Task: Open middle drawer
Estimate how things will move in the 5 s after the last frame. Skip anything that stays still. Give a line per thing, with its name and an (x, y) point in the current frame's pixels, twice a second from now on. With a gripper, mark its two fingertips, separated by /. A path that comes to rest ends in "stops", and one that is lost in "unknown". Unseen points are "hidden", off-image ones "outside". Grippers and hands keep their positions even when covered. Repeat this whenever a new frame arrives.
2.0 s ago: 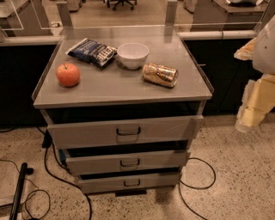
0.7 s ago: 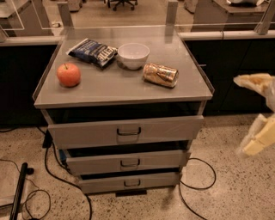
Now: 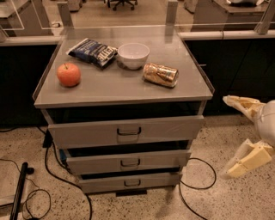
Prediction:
robot gripper: (223, 99)/(222, 176) (219, 103)/(217, 179) (208, 117)/(202, 188) (202, 127)/(192, 190) (196, 131)/(186, 191) (187, 132)/(179, 189) (180, 134)/(173, 190) (173, 139)/(168, 190) (168, 142)/(164, 190) (164, 143)/(161, 190) (160, 145)/(157, 189)

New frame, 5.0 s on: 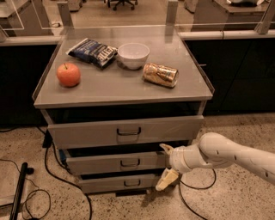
grey drawer with black handle: (128, 159) (128, 159) (128, 159) (128, 159) (128, 159) (128, 161) (127, 165) (128, 169) stops
robot gripper: (160, 145)/(157, 189) (159, 152)/(156, 194) (158, 150)/(152, 191) (157, 147)/(149, 184) (156, 148)/(147, 181) (153, 151)/(149, 167) (150, 158)/(149, 165) (152, 164)/(151, 172) (151, 166)/(150, 174) (154, 163)/(151, 180) (158, 159)/(152, 186)

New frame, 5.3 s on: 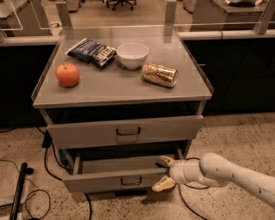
grey drawer with black handle: (127, 169) (127, 169) (127, 169) (127, 173) (127, 176) stops
robot gripper: (160, 157)/(153, 189) (159, 158)/(152, 188) (156, 164)/(152, 180) (157, 172)/(155, 184) (158, 179)/(156, 188) (159, 183)/(157, 191) (159, 183)/(157, 191) (159, 183)/(157, 191) (162, 176)/(156, 196) (163, 173)/(156, 196) (159, 181)/(157, 192)

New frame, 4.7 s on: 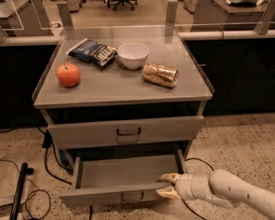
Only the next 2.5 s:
robot gripper: (160, 177)/(156, 191) (160, 183)/(158, 193) (161, 188)/(159, 197) (163, 189)/(161, 199) (163, 189)/(162, 199) (173, 177)/(162, 214)

